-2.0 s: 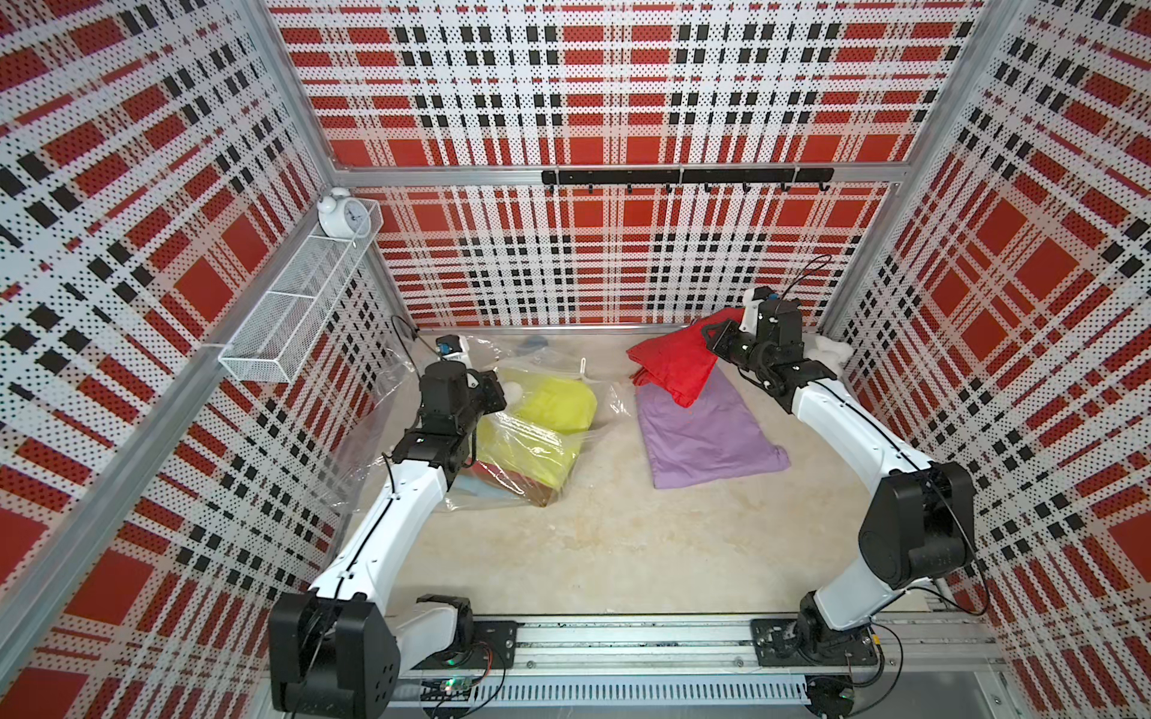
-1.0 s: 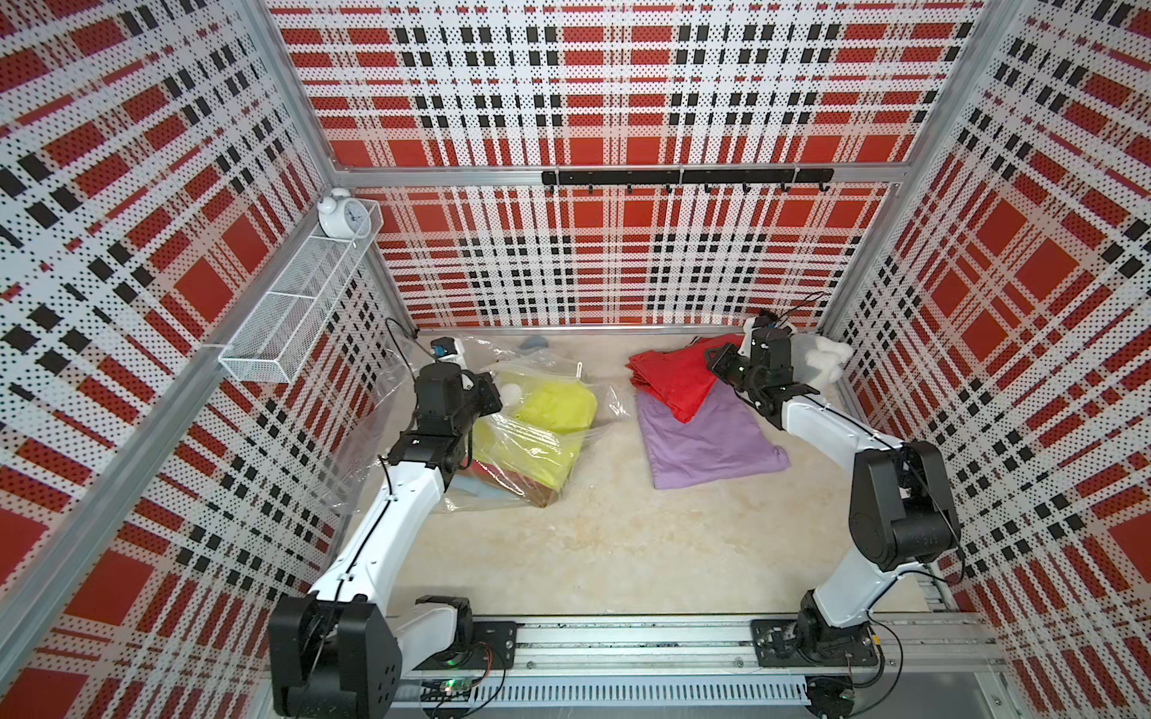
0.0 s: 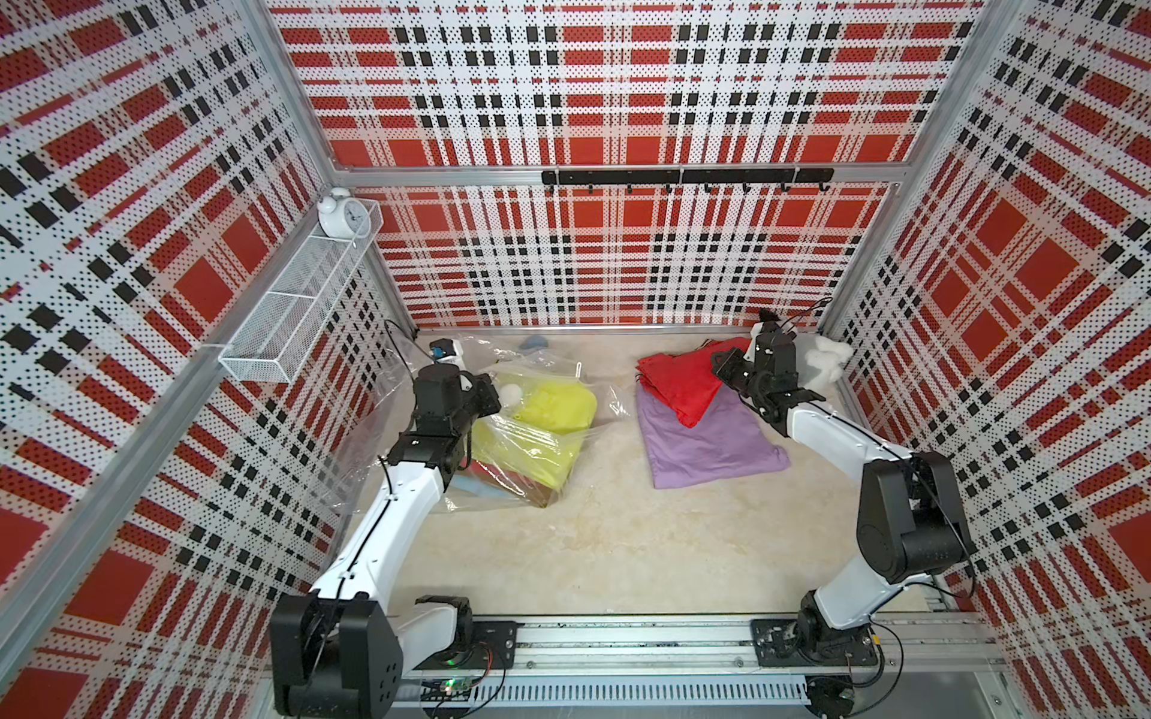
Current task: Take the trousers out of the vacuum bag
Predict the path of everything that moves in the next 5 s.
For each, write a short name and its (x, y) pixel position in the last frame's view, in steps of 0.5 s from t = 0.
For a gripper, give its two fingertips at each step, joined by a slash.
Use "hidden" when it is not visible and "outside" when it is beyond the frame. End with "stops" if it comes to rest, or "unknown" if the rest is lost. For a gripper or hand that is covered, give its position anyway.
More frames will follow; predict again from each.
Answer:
red trousers with striped trim: (691, 377) (693, 387) (697, 399) (703, 406) (706, 408) (701, 401) (696, 394) (692, 392) (691, 398) (689, 404) (684, 419)
purple folded trousers: (705, 431) (706, 432) (707, 433) (706, 434) (704, 436) (700, 438) (696, 441) (693, 443) stops
robot's right gripper: (714, 356)/(716, 358) (717, 375)/(719, 377) (714, 400)/(723, 411) (709, 425)/(729, 443) (682, 447)/(704, 462) (678, 456)/(684, 461) (677, 426)/(679, 428) (679, 400)/(683, 401) (680, 366)/(683, 368) (659, 411)/(668, 415) (640, 462)/(659, 464)

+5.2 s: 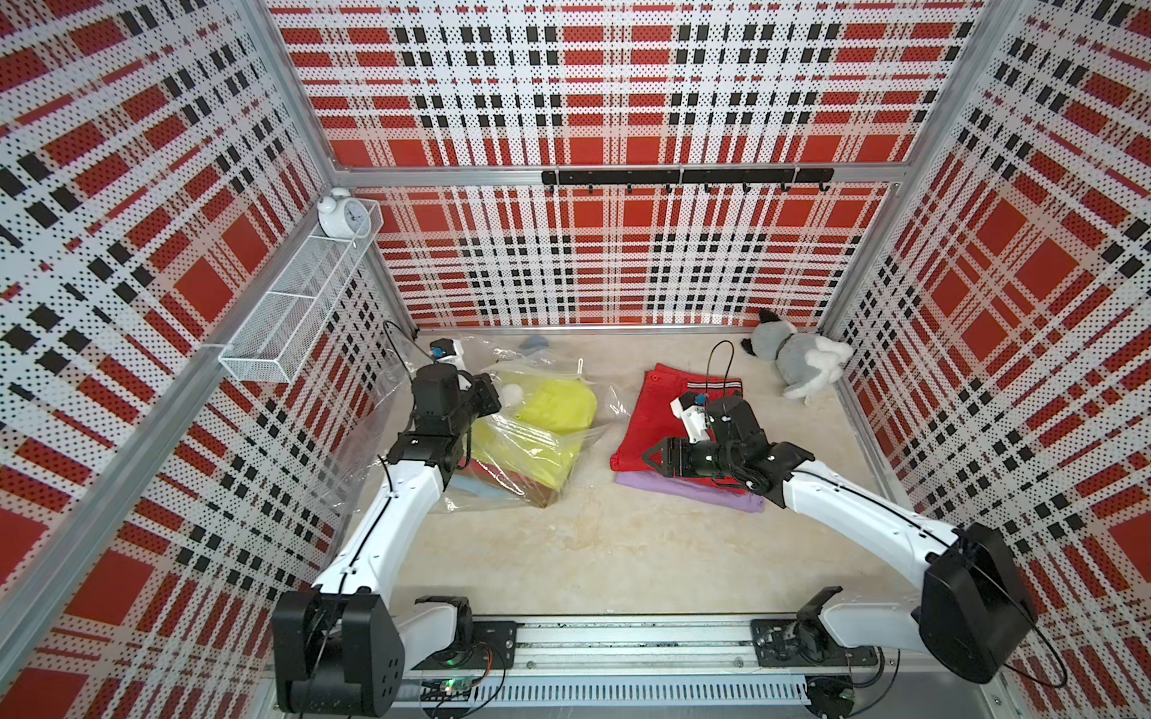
purple folded trousers: (687, 449) (687, 449) (701, 443) (712, 438) stops
robot's left gripper: (486, 379)/(487, 379) (486, 379)/(487, 379) (486, 380)/(487, 379) (486, 380)/(487, 379) (531, 371)/(532, 371) (544, 372)/(545, 372) (544, 372)/(545, 372) (542, 372)/(543, 372) (540, 373)/(541, 373) stops
robot's right gripper: (644, 458)/(663, 458) (665, 460)/(688, 464) (689, 457)/(713, 465) (708, 433)/(736, 440) (626, 387)/(650, 390) (587, 409)/(607, 412) (580, 424)/(600, 428) (572, 432)/(591, 438) (563, 430)/(579, 437) (569, 428)/(571, 429) (572, 414)/(574, 415)

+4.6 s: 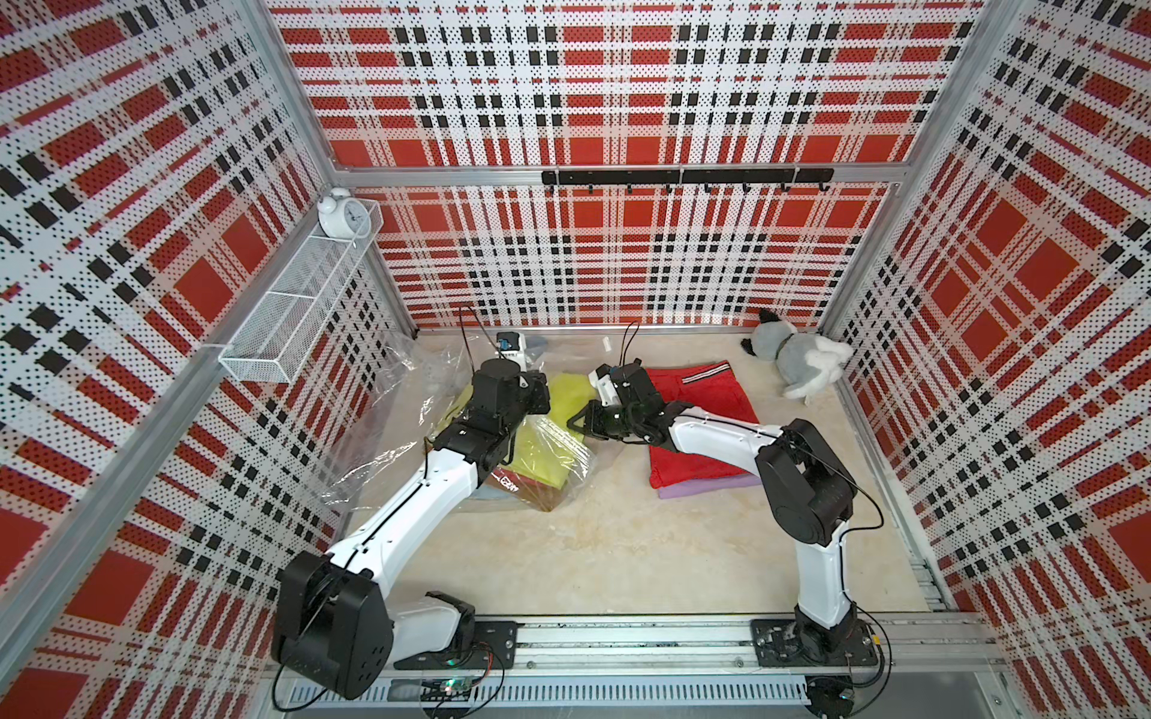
yellow trousers: (536, 424) (549, 417) (562, 417) (568, 422) (568, 424) (568, 425) (568, 425) (571, 416) (601, 406) (651, 386) (687, 365)
robot's right gripper: (569, 424)/(571, 425) (576, 412)/(579, 412) (608, 417)/(611, 417) (599, 419)/(615, 425) (598, 433)/(614, 441) (588, 431)/(602, 441) (590, 430)/(591, 431) (589, 408)/(591, 409) (613, 392)/(615, 393) (662, 363)/(664, 363) (712, 341)/(714, 342)

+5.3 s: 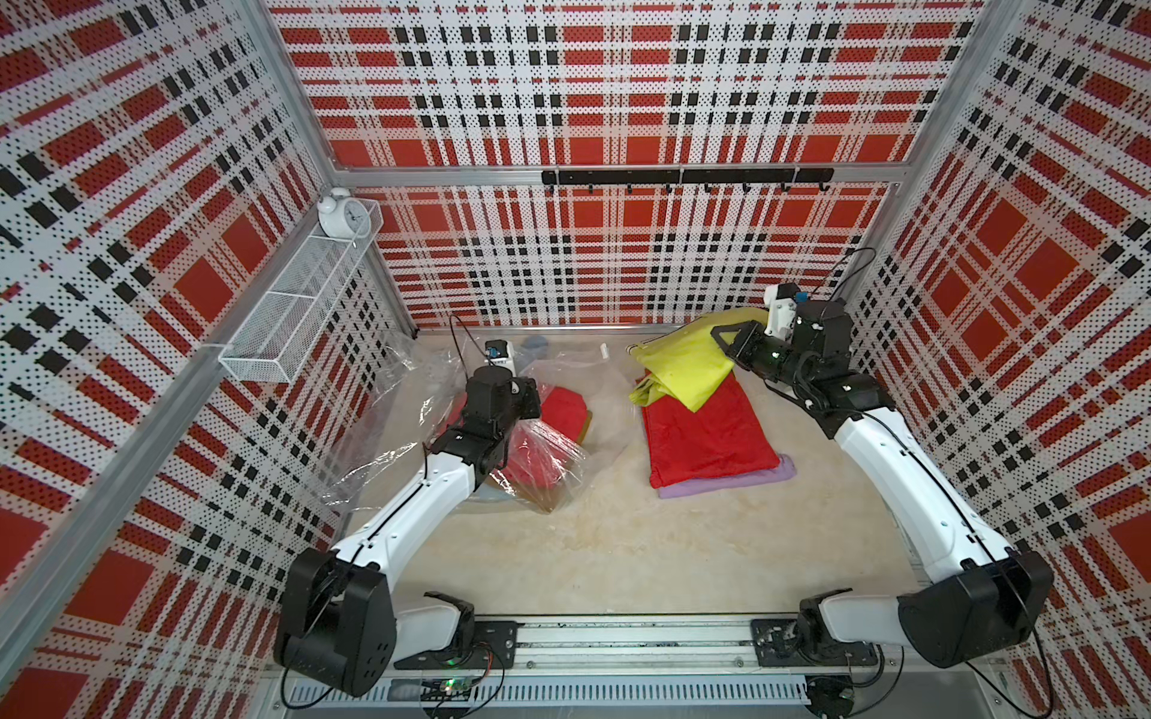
yellow trousers: (692, 358) (694, 345) (696, 355) (699, 382) (703, 398) (707, 406) (710, 410) (712, 412) (709, 409) (701, 399) (696, 397)
robot's right gripper: (716, 330)/(718, 332) (718, 318)/(719, 320) (718, 334)/(720, 336) (728, 368)/(729, 370) (722, 398)/(724, 400) (718, 418)/(733, 439) (705, 441)/(729, 461) (680, 457)/(704, 472) (677, 462)/(679, 463) (669, 433)/(670, 434) (661, 430)/(663, 431)

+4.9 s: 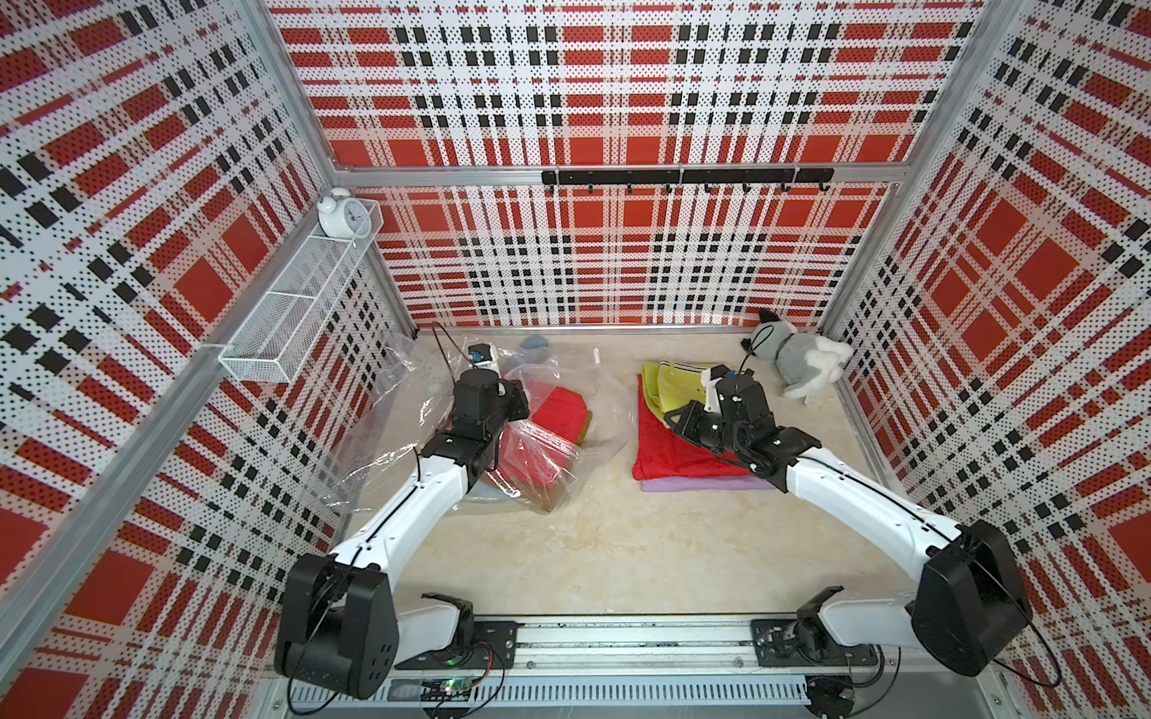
yellow trousers: (694, 392) (700, 412) (703, 418) (703, 420) (706, 421) stops
robot's left gripper: (513, 384)/(514, 384) (513, 384)/(514, 384) (513, 384)/(514, 384) (513, 380)/(514, 380) (512, 378)/(513, 378) (513, 378)/(514, 378) (544, 373)/(545, 373) (544, 373)/(545, 373) (545, 362)/(546, 362) (533, 356)/(534, 356) (527, 355)/(527, 355)
robot's right gripper: (665, 419)/(667, 419) (642, 463)/(661, 471) (651, 451)/(675, 451) (687, 444)/(714, 449) (701, 448)/(728, 456) (706, 438)/(733, 444) (625, 401)/(645, 404) (579, 422)/(596, 426) (565, 424)/(582, 429) (561, 430)/(579, 435) (557, 432)/(574, 437)

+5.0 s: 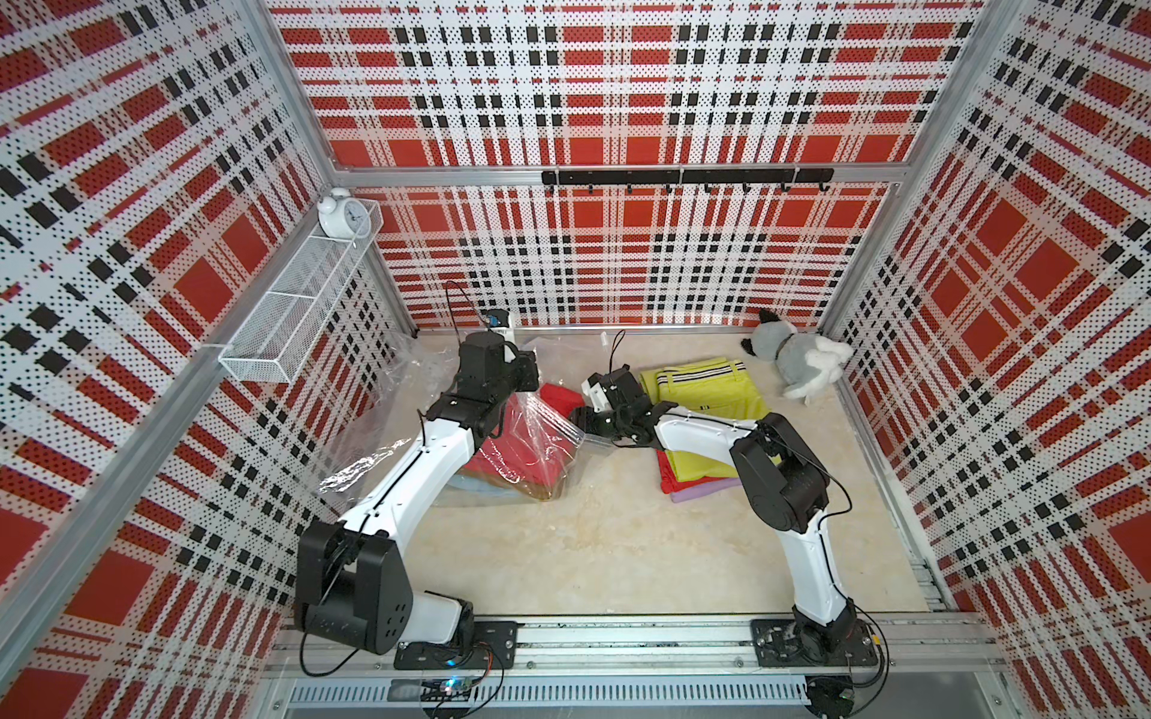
plain red trousers: (522, 433) (523, 433) (526, 429) (540, 423) (549, 424) (550, 428) (550, 428) (550, 426) (556, 419) (574, 406) (611, 385)
robot's right gripper: (556, 432)/(574, 436) (558, 432)/(565, 434) (559, 423)/(563, 424) (586, 409)/(590, 409) (583, 410)/(600, 416) (583, 426)/(601, 436) (575, 425)/(590, 436) (574, 427)/(577, 429) (576, 416)/(579, 418) (595, 390)/(598, 391) (623, 369)/(627, 370)

